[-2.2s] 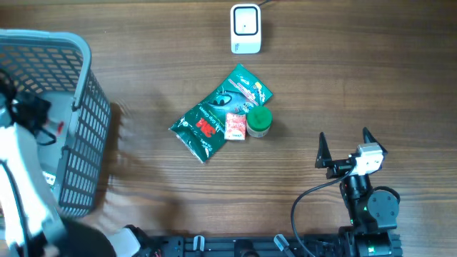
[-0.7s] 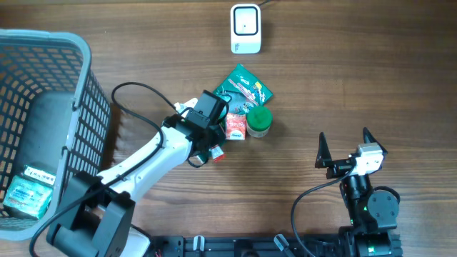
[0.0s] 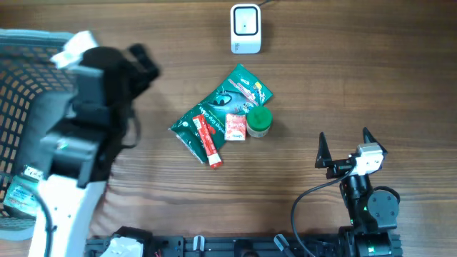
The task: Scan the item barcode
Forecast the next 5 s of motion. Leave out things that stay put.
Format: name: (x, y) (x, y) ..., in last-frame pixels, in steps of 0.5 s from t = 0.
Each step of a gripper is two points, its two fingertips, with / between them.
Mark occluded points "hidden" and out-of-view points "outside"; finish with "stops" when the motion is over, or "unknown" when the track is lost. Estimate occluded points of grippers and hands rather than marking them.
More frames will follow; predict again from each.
robot's left gripper: (98, 81)/(132, 51) (8, 154)/(10, 108) (29, 174)/(41, 137) (33, 180)/(45, 144) (35, 189)/(45, 154) (37, 189)/(48, 155) (40, 178)/(58, 146) (28, 171)/(47, 138) (26, 168)/(45, 135) (37, 176)/(55, 145) (38, 194)/(48, 161)

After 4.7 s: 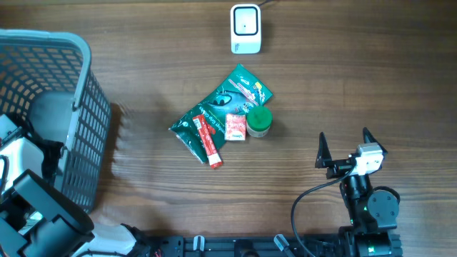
slim green and white pack: hidden hidden hidden (42, 168) hidden (51, 110) (186, 104) (282, 158) hidden hidden (276, 145)
robot's left gripper: (39, 192)/(52, 159) (38, 189)/(50, 156) (32, 180)/(45, 147) (36, 165)/(42, 149) (31, 157)/(33, 151) outside/(1, 75) (194, 87)/(199, 83) (292, 160)/(299, 161) (275, 141)/(284, 142) (248, 97)/(289, 101) (20, 129)/(43, 83)

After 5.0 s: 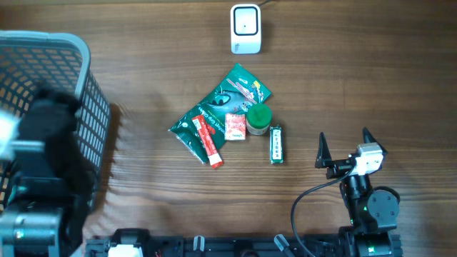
light teal wipes packet: hidden hidden hidden hidden hidden (34, 193) (34, 193) (34, 193) hidden (10, 160) (132, 66)
grey plastic basket: (44, 133) (44, 136) (43, 139) (42, 141) (40, 144) stops
robot's left gripper: (20, 129)/(43, 83) (23, 183)/outside (49, 207)/(28, 179) (52, 220)/(37, 202) (51, 223)/(41, 209) (29, 197)/(29, 197) outside (48, 205)/(44, 174) (54, 201)/(53, 194) (26, 179)/(26, 178) (125, 67)/(125, 66)

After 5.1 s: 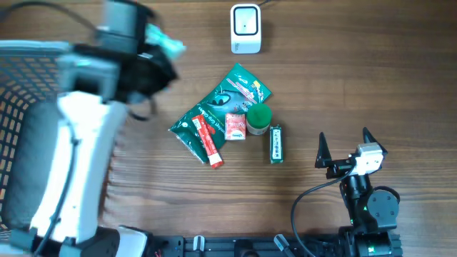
light teal wipes packet: (162, 42) (176, 72) (190, 101) (204, 131) stops
robot's left gripper: (162, 78)/(162, 77) (205, 143)/(206, 143) (181, 78)/(218, 61) outside outside outside outside outside outside/(17, 178) (91, 133)/(122, 115) (93, 134)/(124, 114)
robot's right gripper: (322, 134)/(362, 128) (322, 134)/(362, 129) (322, 134)/(362, 129) (322, 134)/(362, 129) (322, 134)/(362, 129) (322, 134)/(362, 129) (309, 140)/(328, 135) (301, 147)/(298, 154) (307, 133)/(325, 150) (260, 109)/(294, 120) (260, 105)/(294, 115)

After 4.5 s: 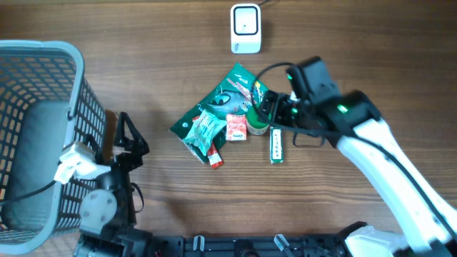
jar with green lid: (258, 119) (258, 119) (258, 119) (258, 119) (258, 119) (259, 121) (261, 121) (258, 129) (258, 136) stops
robot's left gripper: (91, 133)/(122, 115) (93, 134)/(124, 114) (110, 128)/(151, 122) (115, 138)/(156, 134) (117, 147)/(157, 143) (117, 168)/(156, 164) (114, 171)/(153, 166) (116, 173)/(154, 168) stops
robot's right gripper: (260, 109)/(294, 120) (260, 105)/(294, 115) (258, 96)/(291, 107) (249, 101)/(282, 105) (242, 115)/(271, 117) (247, 120)/(268, 121) (250, 118)/(272, 119) (241, 124)/(264, 129) (244, 135)/(268, 141) stops

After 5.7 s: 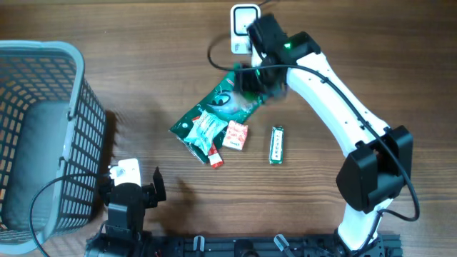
slim green and white pack: (276, 145) (276, 145) (276, 145) (276, 145) (276, 145) (276, 145) (276, 145) (276, 145) (276, 145) (282, 145) (286, 148)
jar with green lid: (247, 91) (241, 2) hidden hidden hidden hidden (456, 121) stops
robot's right gripper: (231, 79)/(254, 81) (228, 9)/(250, 6) (250, 7)/(274, 3) (408, 40)/(435, 45) outside outside outside (272, 113)/(301, 124) (263, 141)/(264, 141) (278, 160)/(278, 160) (269, 146)/(295, 146)

